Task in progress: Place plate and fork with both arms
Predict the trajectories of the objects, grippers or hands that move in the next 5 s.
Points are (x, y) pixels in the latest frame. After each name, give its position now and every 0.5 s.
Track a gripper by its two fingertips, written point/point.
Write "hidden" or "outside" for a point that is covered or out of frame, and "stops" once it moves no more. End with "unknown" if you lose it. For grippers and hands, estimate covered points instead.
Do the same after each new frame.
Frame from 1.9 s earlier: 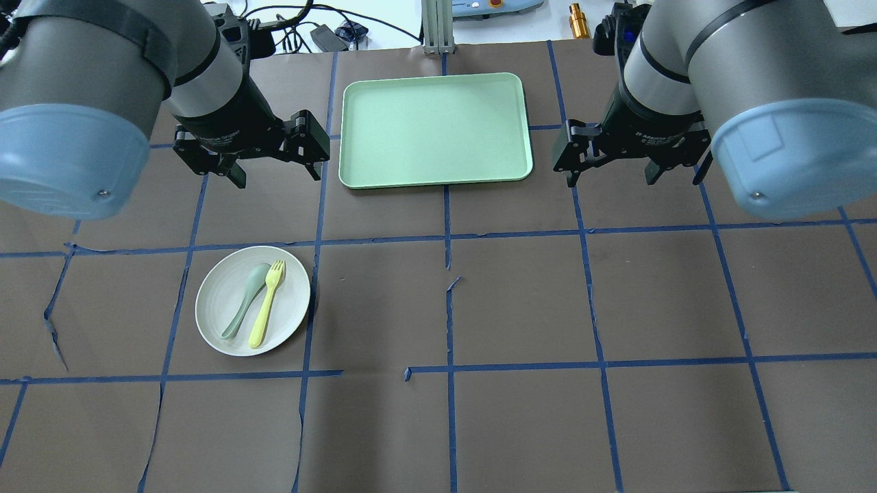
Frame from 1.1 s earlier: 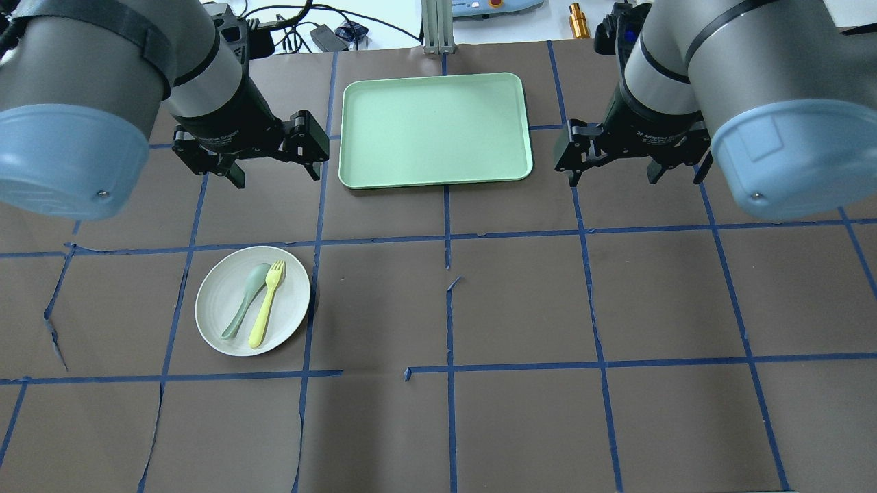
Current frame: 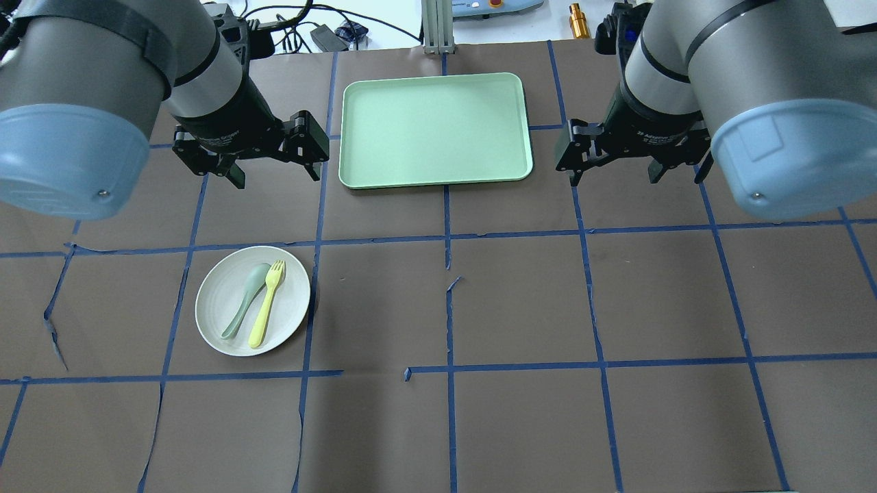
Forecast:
white round plate: (254, 300) (254, 300) (254, 300) (254, 300) (254, 300) (254, 300) (255, 296) (261, 284) (290, 227) (340, 163) (390, 109)
yellow plastic fork: (267, 303) (267, 303) (267, 303) (267, 303) (267, 303) (267, 303) (270, 298) (275, 284) (306, 229) (353, 164) (401, 111)
pale green spoon: (247, 299) (247, 299) (247, 299) (247, 299) (247, 299) (247, 299) (248, 297) (254, 286) (284, 230) (332, 167) (382, 114)
robot's left gripper: (246, 182)/(314, 174) (246, 184)/(314, 176) (220, 204)/(284, 198) (177, 261)/(228, 256) (190, 299)/(231, 294) (194, 304)/(227, 300) (203, 298)/(212, 296) (208, 289)/(212, 288) (234, 237)/(236, 236) (286, 173)/(288, 172) (340, 121)/(342, 120)

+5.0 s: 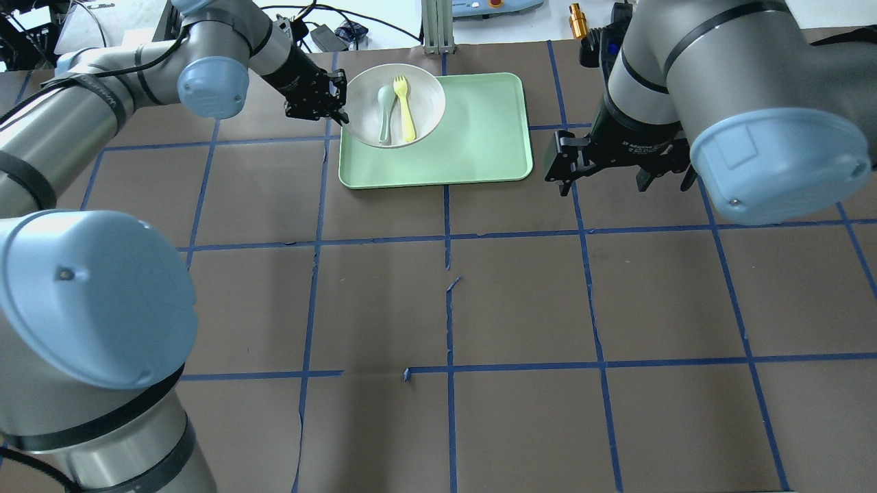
white round plate: (393, 105) (436, 112) stops
yellow plastic fork: (404, 108) (447, 116) stops
pale green spoon: (385, 111) (429, 117) stops
robot's left gripper: (344, 120)/(345, 119) (390, 123)/(392, 122) (390, 124)/(398, 120) (348, 127)/(390, 111) (317, 151)/(374, 138) (265, 202)/(333, 191) (252, 220)/(322, 209) (251, 219)/(321, 208) (252, 221)/(321, 210) stops
robot's right gripper: (567, 189)/(638, 185) (567, 189)/(638, 185) (566, 189)/(638, 185) (566, 189)/(638, 185) (566, 190)/(637, 185) (566, 188)/(637, 184) (561, 177)/(631, 173) (520, 107)/(580, 103) (464, 96)/(514, 94) (453, 113)/(486, 112) (447, 126)/(477, 125)

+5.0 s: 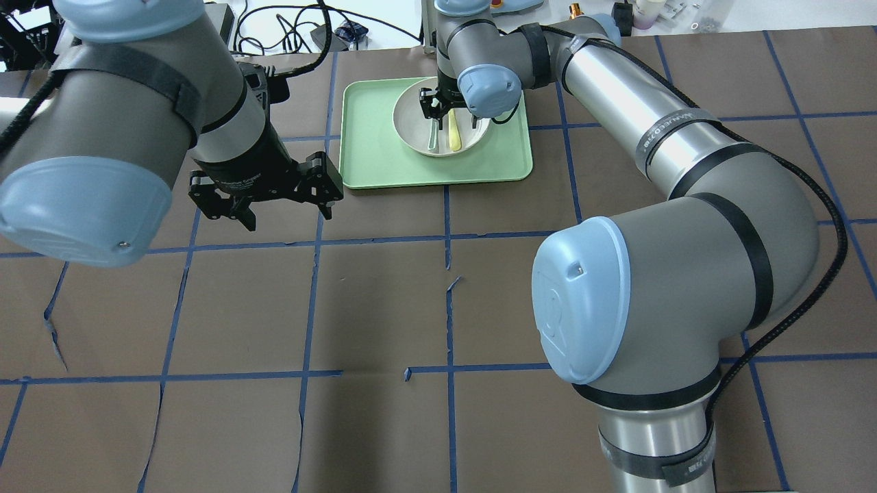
yellow plastic fork: (452, 119) (452, 119) (452, 119) (455, 118) (461, 101) (480, 110) (500, 121) stops
robot's right gripper: (446, 126)/(477, 125) (446, 131)/(473, 130) (450, 136)/(471, 135) (455, 135)/(465, 134) (460, 119)/(471, 119) (489, 120)/(500, 120) (500, 136)/(511, 136) (502, 141)/(515, 141) (504, 114)/(551, 114) (547, 96)/(609, 94) (572, 164)/(642, 161)

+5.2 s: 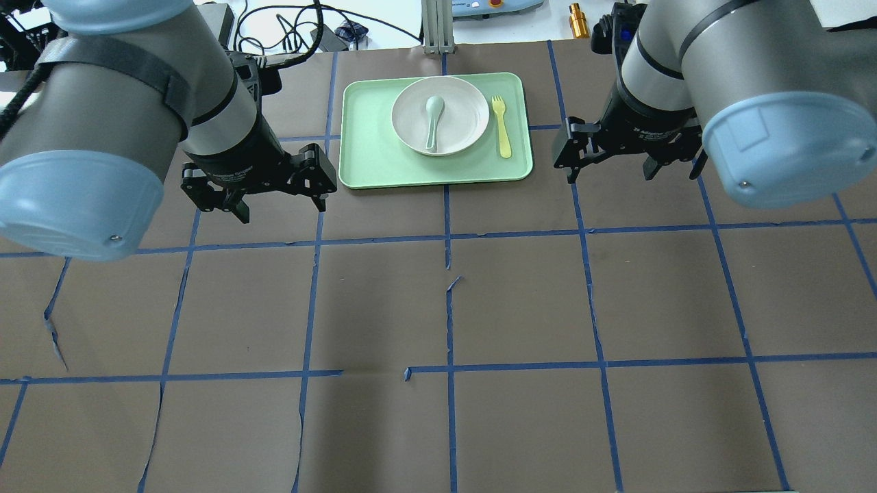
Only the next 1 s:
robot's left gripper: (250, 217)/(319, 205) (251, 216)/(319, 204) (242, 199)/(312, 187)

